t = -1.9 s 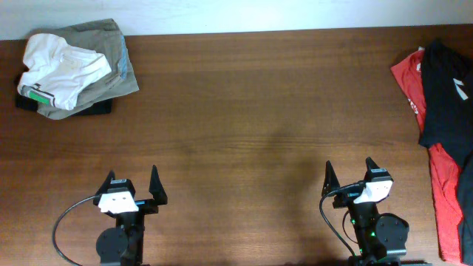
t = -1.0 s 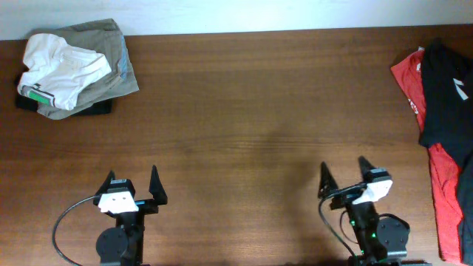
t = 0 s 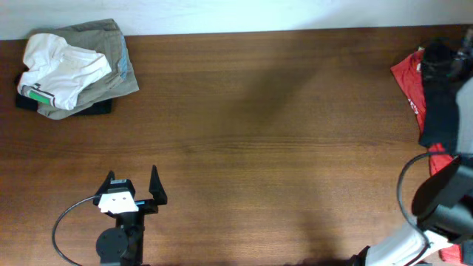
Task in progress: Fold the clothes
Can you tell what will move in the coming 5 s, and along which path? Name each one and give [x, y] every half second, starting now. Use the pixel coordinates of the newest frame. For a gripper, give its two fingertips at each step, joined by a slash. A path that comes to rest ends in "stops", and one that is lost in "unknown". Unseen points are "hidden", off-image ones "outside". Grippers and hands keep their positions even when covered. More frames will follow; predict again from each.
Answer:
dark green T-shirt: [455, 122] [455, 122] [455, 122] [455, 122] [455, 122] [455, 122] [455, 122] [455, 122] [448, 122] [413, 122] [362, 104]
red T-shirt: [443, 151] [443, 151] [443, 151] [443, 151] [443, 151] [443, 151] [443, 151] [443, 151] [441, 154] [427, 167] [378, 137]
robot's right gripper: [437, 80]/outside [457, 126]/outside [449, 122]/outside [464, 130]/[464, 130] [437, 73]/[457, 82] [453, 127]/[471, 138] [463, 127]/outside [460, 132]/outside [468, 128]/[468, 128] [368, 47]/[368, 47] [303, 50]/[303, 50]

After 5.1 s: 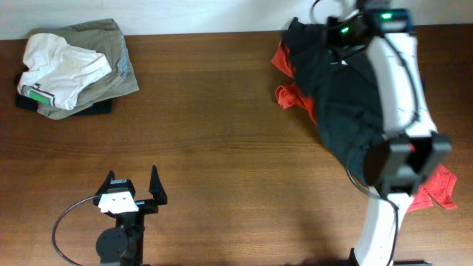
dark green T-shirt: [351, 100] [248, 111] [238, 129] stops
red T-shirt: [367, 129] [370, 124] [370, 124] [372, 126] [389, 140] [429, 166] [429, 166] [429, 166] [432, 165] [437, 163] [441, 161]
robot's right gripper: [327, 35]/[328, 35] [196, 66]/[197, 65] [320, 29]/[326, 29] [289, 74]/[289, 74] [358, 83]/[358, 83] [456, 71]/[462, 75] [405, 68]/[405, 68] [392, 143]/[392, 143] [397, 154]/[397, 154] outside [443, 131]/[444, 131]

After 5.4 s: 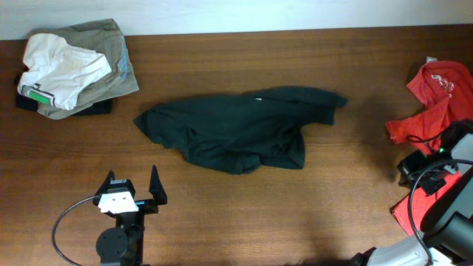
red T-shirt: [443, 159] [448, 148] [449, 148] [451, 151] [458, 153] stops
robot's right gripper: [399, 184]/[399, 184] [444, 219]/[444, 219] outside [391, 122]/[391, 122] [467, 137]/[467, 137] [357, 45]/[388, 58] [293, 133]/[319, 133] [288, 155]/[305, 155] [288, 150]/[305, 152] [281, 149]/[300, 148] [289, 153]/[301, 152]

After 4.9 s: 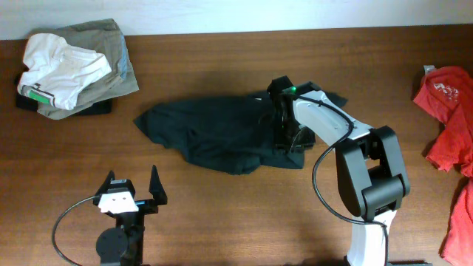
dark green T-shirt: [239, 129] [239, 127] [264, 126] [271, 126] [271, 126] [270, 126] [270, 126] [269, 126] [268, 128] [264, 140] [252, 156]
robot's left gripper: [113, 172]/[153, 167] [130, 166]/[168, 170] [152, 150]/[186, 159] [194, 156]/[218, 154] [172, 163]/[199, 150] [144, 157]/[168, 139] [146, 152]/[174, 138] [146, 144]/[162, 138] [157, 151]/[157, 151] [123, 104]/[123, 104] [16, 127]/[16, 127]
robot's right gripper: [286, 151]/[301, 150] [311, 136]/[311, 136] [355, 115]/[356, 115] [351, 124]/[351, 124] [351, 124]/[351, 124] [351, 124]/[351, 124] [351, 124]/[351, 124] [351, 124]/[351, 124] [350, 123]/[350, 123] [374, 105]/[374, 105] [436, 102]/[436, 102]

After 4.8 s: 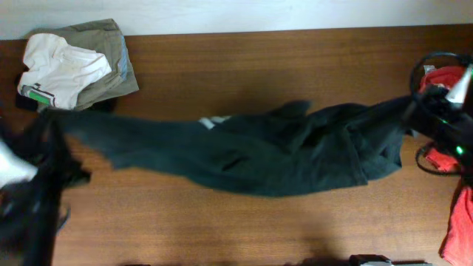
dark green T-shirt: [262, 147] [238, 169] [235, 160] [235, 160] [235, 160] [235, 160] [236, 160] [237, 159] [237, 158] [238, 134] [243, 168]
robot's left gripper: [49, 108]/[49, 108] [58, 88]/[58, 88] [125, 104]/[125, 104] [126, 106]/[126, 106] [126, 106]/[126, 106] [111, 90]/[111, 90] [132, 106]/[132, 106] [132, 106]/[132, 106] [132, 106]/[132, 106] [76, 85]/[76, 85] [17, 81]/[17, 81]
robot's right gripper: [424, 99]/[424, 100] [409, 79]/[409, 79] [336, 96]/[360, 103] [310, 120]/[327, 123] [319, 123]/[319, 123] [338, 77]/[354, 82] [325, 135]/[340, 139] [326, 139]/[334, 141] [331, 133]/[332, 133] [396, 50]/[396, 50] [464, 80]/[465, 80]

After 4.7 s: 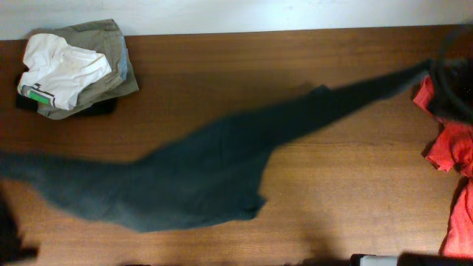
dark green T-shirt: [200, 164] [272, 170] [216, 182] [234, 169] [252, 156] [266, 146] stops
robot's left gripper: outside [33, 79]/[33, 79] outside outside [144, 31]/[175, 22] [202, 75]/[231, 67] [184, 72]/[210, 58] [191, 73]/[216, 60] [201, 69]/[209, 65] stops
robot's right gripper: [434, 68]/[434, 68] [467, 83]/[468, 83] outside [438, 3]/[439, 3] [356, 43]/[388, 58] [346, 56]/[379, 72] [344, 61]/[377, 75] [339, 62]/[371, 76] [350, 43]/[384, 53] [335, 60]/[361, 66] [342, 60]/[365, 66]

